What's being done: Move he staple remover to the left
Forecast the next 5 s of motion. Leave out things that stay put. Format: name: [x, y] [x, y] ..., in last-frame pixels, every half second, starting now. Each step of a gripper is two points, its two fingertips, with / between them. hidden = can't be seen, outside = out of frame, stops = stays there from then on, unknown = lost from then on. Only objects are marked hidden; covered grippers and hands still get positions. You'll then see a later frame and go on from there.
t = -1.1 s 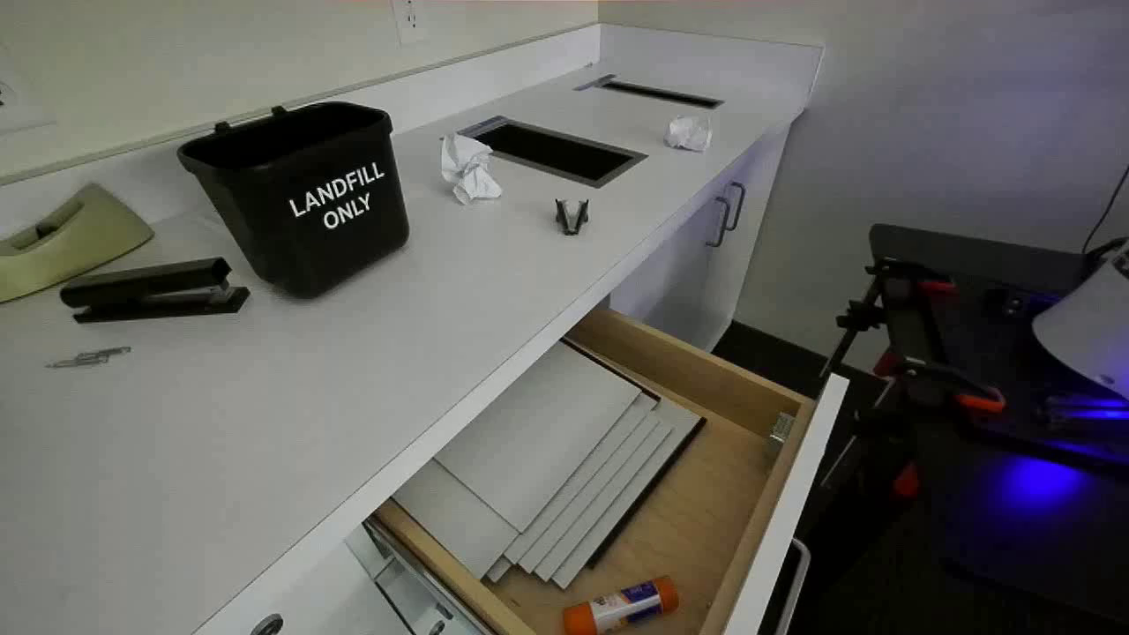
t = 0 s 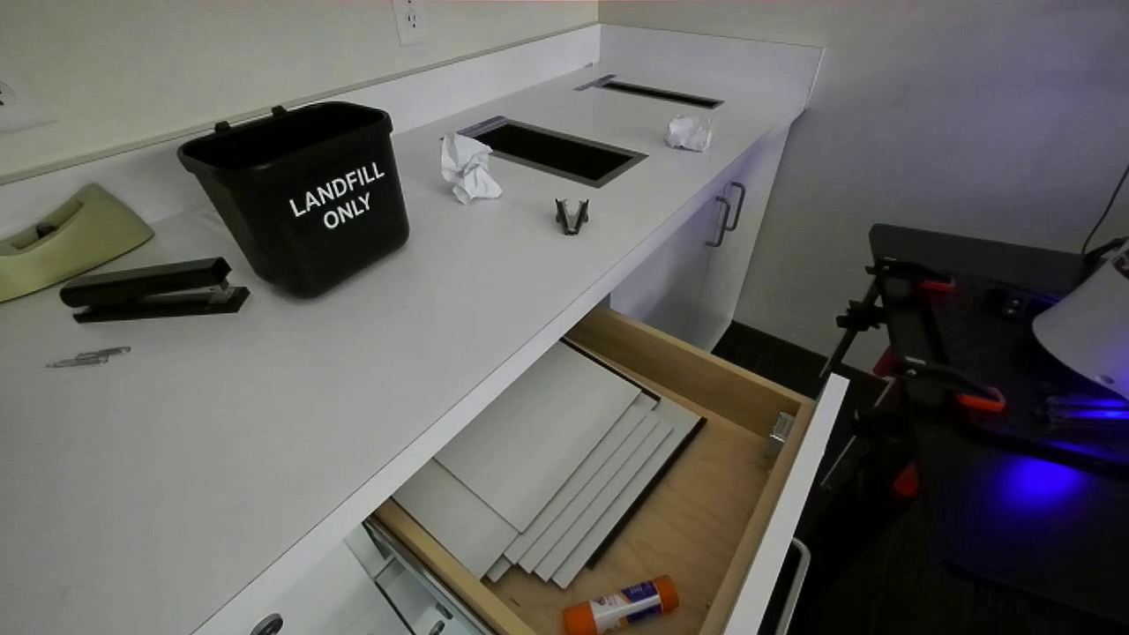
gripper: outside outside [779, 6]/[775, 31] [743, 32]/[708, 52] [661, 121]/[602, 132] [623, 161]/[560, 162] [616, 163]/[553, 165] [601, 187]/[539, 191] [604, 203]/[544, 207] [586, 214]/[559, 216] [578, 214]/[560, 215]

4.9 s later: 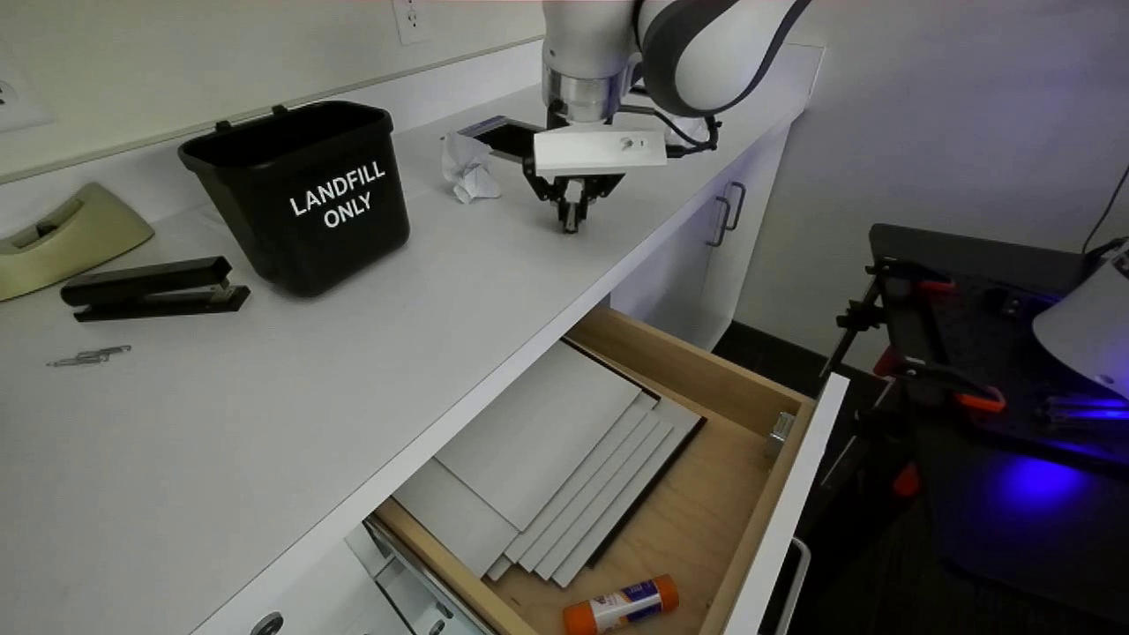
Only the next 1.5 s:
black staple remover: [571, 215] [539, 212] [496, 240] [471, 280]
gripper: [580, 214]/[561, 215] [549, 209]/[529, 209] [504, 235]/[482, 237] [475, 273]/[452, 277]

